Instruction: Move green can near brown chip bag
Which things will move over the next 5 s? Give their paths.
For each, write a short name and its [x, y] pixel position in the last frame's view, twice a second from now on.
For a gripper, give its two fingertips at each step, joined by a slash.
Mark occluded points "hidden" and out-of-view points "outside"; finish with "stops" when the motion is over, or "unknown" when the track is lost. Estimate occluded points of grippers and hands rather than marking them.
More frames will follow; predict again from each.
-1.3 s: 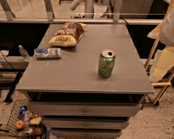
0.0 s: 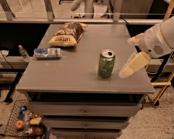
green soda can: [107, 64] [107, 64] [107, 64] [105, 65] [106, 61] [106, 55] [107, 48] [105, 40] [97, 33] [92, 33] [89, 34]
robot gripper: [121, 75]/[128, 41] [110, 76]/[119, 43] [101, 74]/[109, 47] [99, 67]/[100, 53] [101, 63]/[102, 50] [101, 55]/[102, 43] [101, 48]/[103, 37] [99, 40]/[100, 29] [91, 31]/[93, 23] [86, 32]/[87, 24] [83, 32]/[84, 24]

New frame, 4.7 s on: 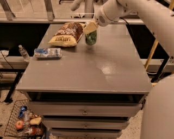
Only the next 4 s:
green soda can: [91, 33] [89, 34] [86, 32] [82, 31] [80, 33] [80, 33] [80, 33] [80, 34] [82, 34]
robot gripper: [84, 32]/[86, 24] [82, 32]/[84, 25] [79, 30]/[81, 23] [76, 29]/[78, 22] [73, 32]/[76, 24] [73, 32]/[76, 24] [73, 32]/[75, 24] [72, 34]/[75, 24] [70, 37]/[76, 22]

